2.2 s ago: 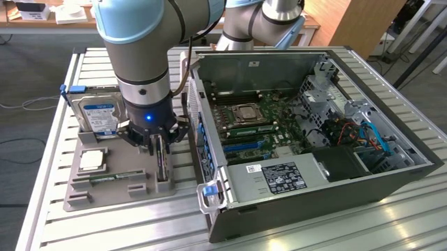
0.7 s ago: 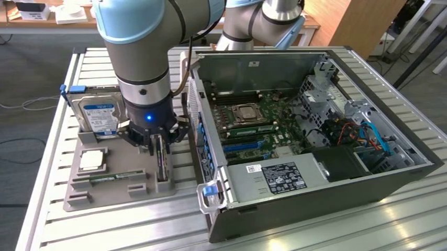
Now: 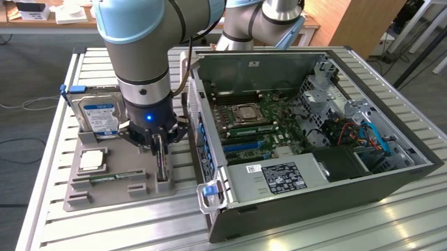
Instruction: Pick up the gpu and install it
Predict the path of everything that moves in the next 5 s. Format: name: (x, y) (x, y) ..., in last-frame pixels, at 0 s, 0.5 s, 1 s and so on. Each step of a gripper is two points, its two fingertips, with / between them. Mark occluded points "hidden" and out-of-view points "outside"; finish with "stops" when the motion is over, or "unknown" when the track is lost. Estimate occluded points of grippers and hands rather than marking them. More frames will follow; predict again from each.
graphics card: (161, 151) (161, 151) (161, 151) (162, 151) (162, 151) (162, 151) (162, 151) (162, 150) (162, 149) (161, 145) (160, 140)
gripper: (166, 151)/(155, 152) (166, 151)/(155, 152) (165, 151)/(155, 152) (164, 151)/(156, 152) (164, 151)/(156, 152) (165, 151)/(157, 152) (165, 151)/(157, 152) (165, 151)/(157, 152) (165, 149)/(157, 150) (165, 145)/(156, 146) (164, 140)/(155, 141)

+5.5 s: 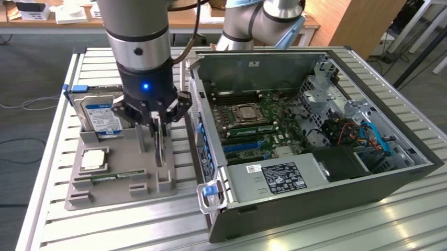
graphics card: (159, 135) (158, 128) (157, 120) (156, 113) (155, 104) (154, 95) (153, 85) (152, 78) (152, 77) (156, 77) (161, 77)
gripper: (164, 133)/(154, 134) (163, 126)/(153, 127) (162, 118)/(152, 119) (161, 109)/(151, 110) (160, 100)/(150, 101) (159, 90)/(148, 91) (158, 79)/(147, 80) (157, 71)/(146, 71) (157, 70)/(145, 71) (159, 70)/(147, 71) (166, 70)/(154, 70)

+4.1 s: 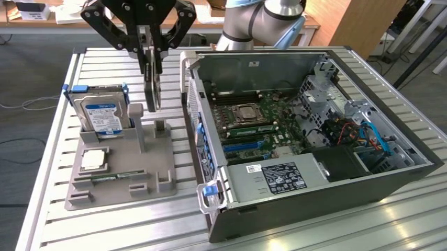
graphics card: (152, 77) (157, 77) (163, 76) (172, 75) (185, 74) (198, 73) (212, 73) (224, 71) (235, 70) (247, 69) (260, 68)
gripper: (157, 70)/(145, 71) (160, 70)/(148, 70) (167, 70)/(156, 70) (177, 69)/(166, 70) (188, 69)/(177, 69) (201, 68)/(190, 68) (213, 67)/(202, 68) (224, 67)/(213, 67) (236, 66)/(226, 66) (248, 65)/(238, 66) (259, 65)/(249, 65)

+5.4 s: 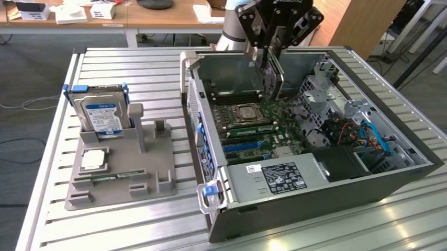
graphics card: (270, 68) (280, 66) (288, 66) stops
gripper: (267, 64)/(258, 64) (278, 63)/(268, 64) (288, 63)/(279, 63) (296, 63)/(287, 63) stops

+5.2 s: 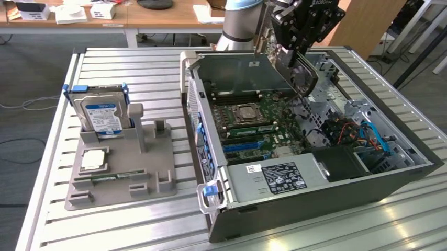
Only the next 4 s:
graphics card: (291, 64) (289, 64) (288, 63) (287, 63) (285, 62) (284, 62) stops

